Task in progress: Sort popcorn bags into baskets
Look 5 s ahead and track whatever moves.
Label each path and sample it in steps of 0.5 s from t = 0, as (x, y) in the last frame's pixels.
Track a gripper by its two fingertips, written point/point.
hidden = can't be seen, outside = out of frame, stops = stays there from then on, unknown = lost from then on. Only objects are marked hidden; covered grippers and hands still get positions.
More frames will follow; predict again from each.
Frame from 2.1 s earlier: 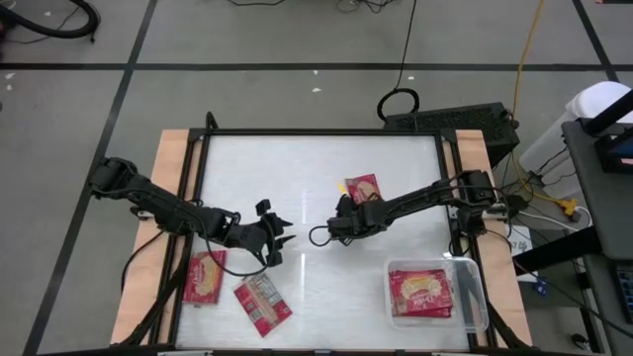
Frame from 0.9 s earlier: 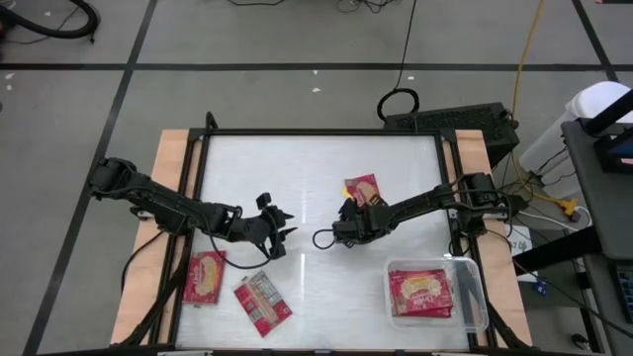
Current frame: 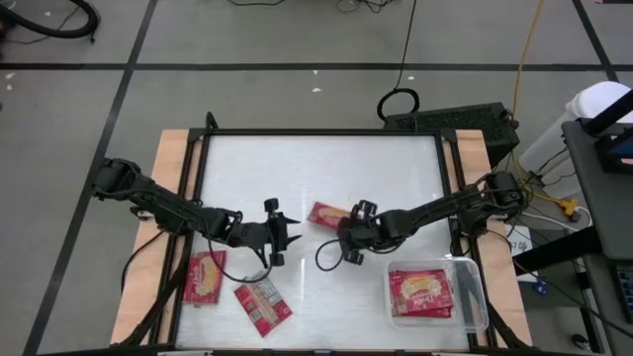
red popcorn bag: (331, 218) (320, 228) (319, 232) (324, 247) (329, 262) (330, 254) (330, 256) (347, 249) (368, 239) (406, 258) (435, 272)
robot's left gripper: (300, 222)/(301, 234) (307, 223)/(308, 241) (306, 229)/(306, 231) (310, 236)/(310, 237) (315, 254)/(315, 254) (315, 247)/(314, 247) (314, 246)/(314, 247) (304, 219)/(307, 230) (303, 222)/(307, 236) stops
robot's right gripper: (347, 227)/(348, 227) (336, 235)/(336, 235) (337, 241)/(337, 240) (339, 240)/(342, 229) (334, 245)/(335, 234) (330, 256)/(327, 245) (330, 251)/(330, 250) (349, 244)/(349, 244) (371, 235)/(371, 235) (403, 254)/(403, 253) (433, 267)/(433, 266)

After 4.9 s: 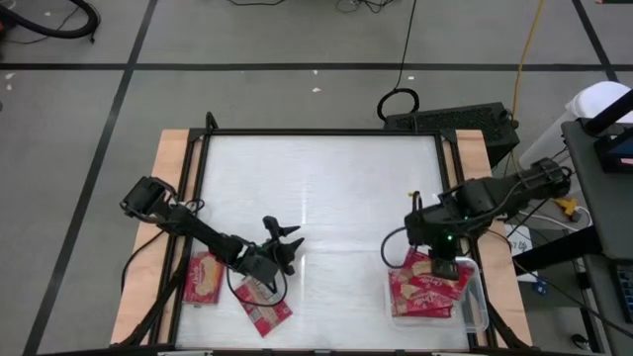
red popcorn bag: (437, 273) (434, 279) (433, 286) (431, 291) (428, 296) stops
red popcorn bag: (263, 305) (263, 305) (263, 305) (263, 305) (263, 305) (263, 305) (263, 305) (263, 305) (263, 304) (275, 273) (280, 244)
robot's left gripper: (300, 226)/(304, 237) (303, 230)/(306, 242) (303, 230)/(306, 241) (303, 228)/(306, 240) (304, 233)/(306, 244) (288, 250)/(287, 263) (268, 270)/(262, 286) (271, 281)/(263, 295) (268, 287)/(264, 293) (272, 271)/(272, 271) (280, 229)/(280, 229)
robot's right gripper: (434, 267)/(434, 267) (437, 273)/(437, 273) (433, 285)/(432, 283) (427, 284)/(425, 277) (424, 276)/(425, 271) (386, 250)/(387, 248) (341, 264)/(341, 261) (329, 258)/(329, 256) (326, 254)/(326, 252) (321, 240)/(322, 238) (320, 225)/(320, 223)

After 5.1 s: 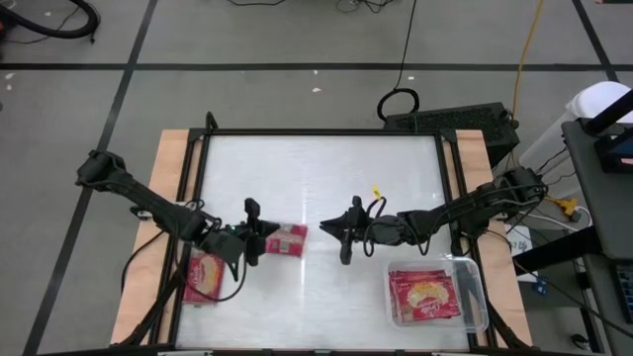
red popcorn bag: (280, 238) (279, 238) (278, 238) (281, 238) (285, 237) (293, 235) (296, 233) (299, 230) (301, 225) (303, 220) (304, 217)
robot's left gripper: (280, 226)/(280, 226) (278, 221)/(278, 224) (262, 233)/(261, 245) (257, 240)/(257, 253) (256, 244)/(256, 250) (266, 242)/(266, 242) (277, 229)/(277, 229) (269, 230)/(270, 242) (275, 233)/(275, 239) (283, 228)/(283, 228) (286, 228)/(286, 228)
robot's right gripper: (320, 225)/(320, 222) (315, 229)/(316, 227) (313, 234)/(313, 231) (312, 231)/(313, 228) (312, 229)/(312, 227) (312, 234)/(313, 232) (311, 228)/(314, 219) (310, 241)/(312, 227) (304, 247)/(306, 234) (309, 240)/(311, 226) (313, 226)/(314, 212)

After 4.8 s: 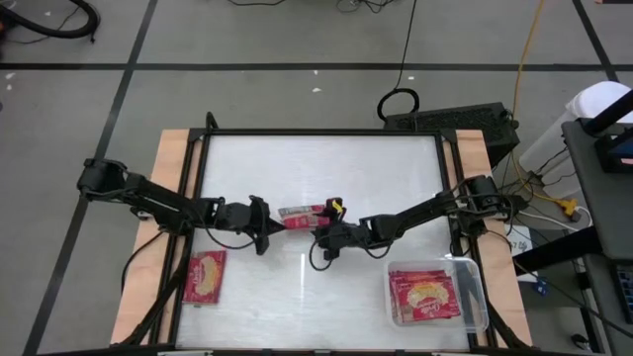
robot's left gripper: (285, 228)/(285, 228) (287, 229)/(287, 229) (288, 221)/(288, 229) (279, 208)/(281, 219) (282, 215)/(284, 226) (296, 220)/(296, 233) (301, 221)/(301, 234) (305, 229)/(305, 231) (294, 224)/(294, 225) (272, 209)/(272, 211) (277, 208)/(277, 209)
robot's right gripper: (311, 230)/(313, 213) (310, 222)/(310, 216) (311, 220)/(312, 218) (321, 224)/(322, 223) (314, 224)/(314, 223) (312, 223)/(313, 222) (312, 226)/(312, 225) (310, 226)/(310, 225) (331, 224)/(334, 215) (324, 204)/(328, 193) (304, 204)/(305, 193)

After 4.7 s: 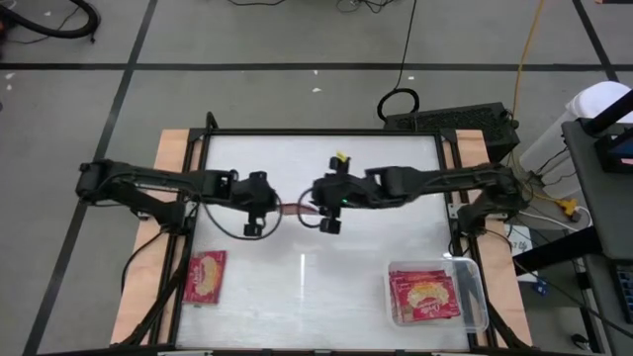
red popcorn bag: (294, 210) (295, 209) (296, 208) (297, 208) (298, 208) (305, 218) (308, 233) (303, 240) stops
robot's left gripper: (273, 207)/(273, 209) (280, 206)/(280, 207) (282, 204)/(282, 206) (282, 204)/(282, 206) (284, 206)/(284, 208) (287, 203)/(287, 211) (284, 214)/(285, 226) (291, 233)/(290, 248) (292, 241)/(292, 242) stops
robot's right gripper: (311, 201)/(313, 190) (305, 211)/(306, 200) (305, 216)/(306, 205) (305, 203)/(306, 198) (307, 212)/(309, 198) (315, 215)/(315, 213) (326, 236)/(326, 234) (312, 242)/(313, 241) (316, 238)/(316, 237) (322, 232)/(324, 223) (310, 244)/(310, 234)

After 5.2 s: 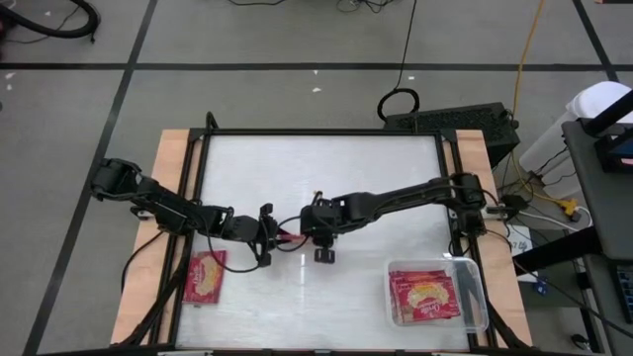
red popcorn bag: (303, 239) (336, 250) (388, 260) (422, 276) (423, 285) (424, 293) (426, 299) stops
robot's left gripper: (291, 236)/(291, 241) (293, 230)/(293, 245) (293, 231)/(293, 244) (292, 232)/(292, 243) (291, 234)/(291, 245) (291, 234)/(291, 245) (291, 234)/(291, 245) (289, 233)/(290, 245) (264, 229)/(266, 240) (234, 245)/(237, 255) (214, 251)/(216, 261)
robot's right gripper: (312, 241)/(312, 237) (343, 245)/(343, 244) (398, 255)/(398, 255) (440, 273)/(440, 273) (433, 285)/(433, 285) (431, 284)/(431, 281) (432, 287)/(434, 278) (395, 260)/(398, 252) (332, 246)/(333, 236) (289, 239)/(291, 230) (285, 239)/(286, 231)

